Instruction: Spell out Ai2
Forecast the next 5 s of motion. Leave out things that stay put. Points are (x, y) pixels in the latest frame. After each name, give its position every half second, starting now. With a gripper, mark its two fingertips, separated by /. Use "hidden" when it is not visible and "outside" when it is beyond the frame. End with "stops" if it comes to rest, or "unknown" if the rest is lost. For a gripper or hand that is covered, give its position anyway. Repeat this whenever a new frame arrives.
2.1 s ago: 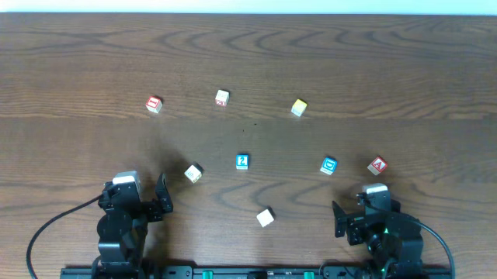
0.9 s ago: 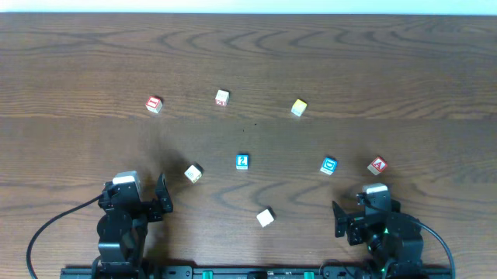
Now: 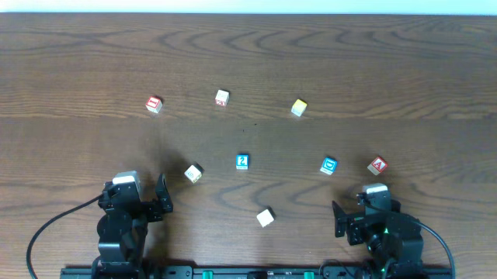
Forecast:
robot's left gripper: (123, 179)/(161, 175) (122, 175)/(161, 171) (119, 154)/(160, 152) (124, 104)/(163, 106) (141, 97)/(175, 94) (135, 83)/(169, 90) (136, 96)/(168, 105) (140, 95)/(168, 103) (143, 97)/(165, 103) (142, 98)/(160, 103) (148, 99)/(160, 102)

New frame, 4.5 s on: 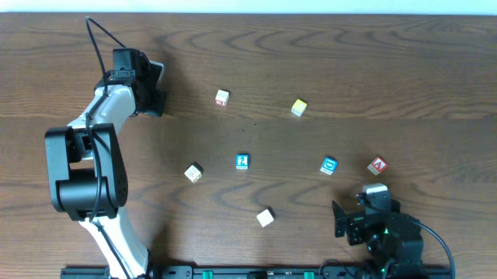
robot's left gripper: (142, 98)/(161, 104) (147, 99)/(160, 103) (150, 100)/(158, 102) (165, 91)/(173, 93) (245, 90)/(250, 97) (251, 112)/(252, 121) (255, 116)/(254, 124) (264, 118)/(263, 126) (264, 118)/(264, 127) (263, 120)/(262, 128) (260, 116)/(260, 130)

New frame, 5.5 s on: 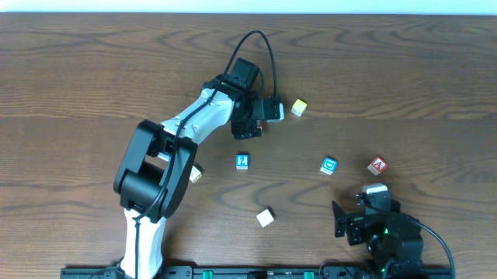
robot's left gripper: (255, 109)/(257, 134) (238, 94)/(252, 115) (240, 149)/(250, 154) (232, 156)/(257, 162) (234, 156)/(257, 161) (237, 162)/(250, 164) (240, 161)/(249, 162) (266, 119)/(275, 121) (272, 116)/(281, 118) (270, 121)/(279, 122) (267, 123)/(276, 124)

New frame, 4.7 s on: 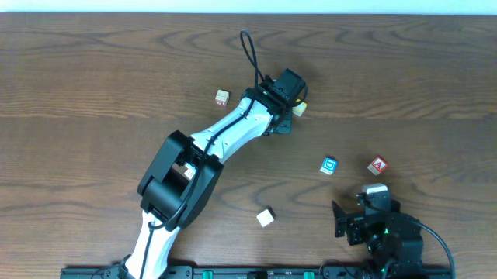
robot's left gripper: (268, 122)/(277, 123) (267, 123)/(276, 124) (268, 124)/(277, 125) (266, 124)/(278, 125) (270, 114)/(284, 116) (244, 80)/(245, 80) (134, 72)/(135, 72) (156, 138)/(157, 138) (151, 133)/(152, 133) (124, 134)/(136, 132) (122, 133)/(142, 129)
robot's right gripper: (334, 203)/(372, 195) (334, 203)/(372, 195) (334, 203)/(372, 195) (334, 203)/(372, 195) (334, 203)/(372, 195) (334, 203)/(372, 195) (334, 203)/(372, 195) (333, 173)/(354, 179) (350, 143)/(379, 158) (364, 153)/(396, 174) (366, 160)/(389, 181)

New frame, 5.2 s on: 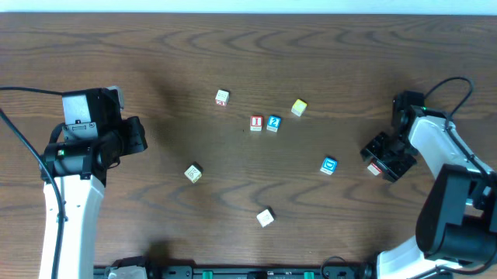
red letter A block: (377, 165) (377, 165) (377, 164) (377, 164) hidden hidden (241, 119) stops
robot's right gripper: (367, 161)/(383, 175) (370, 159)/(381, 170) (371, 163)/(378, 170) (359, 135)/(367, 141) (253, 81)/(262, 82) (231, 113)/(241, 113) (237, 123)/(246, 122) (237, 124)/(245, 123) (234, 125)/(243, 125) (235, 127)/(244, 126) (234, 126)/(247, 126)

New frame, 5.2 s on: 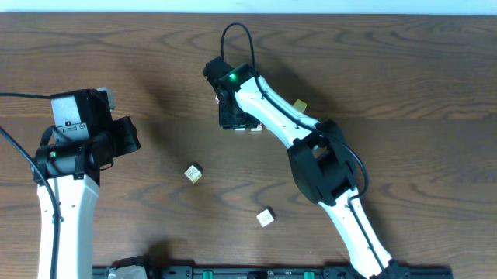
robot's left gripper: (115, 134)/(134, 129) (115, 134)/(134, 129) (142, 133)/(152, 131) (210, 141)/(210, 141) (215, 126)/(215, 126) (222, 116)/(222, 116) (224, 119)/(224, 119) (224, 122)/(224, 122) (226, 122)/(226, 122) (226, 120)/(227, 120) (229, 120)/(230, 120)
robot's right gripper: (234, 126)/(247, 126) (230, 111)/(247, 110) (276, 87)/(276, 87) (294, 107)/(294, 107) (291, 117)/(291, 117) (297, 115)/(297, 115) (302, 118)/(302, 118) (318, 98)/(318, 98) (301, 124)/(301, 124) (291, 127)/(291, 127) (285, 126)/(285, 126)

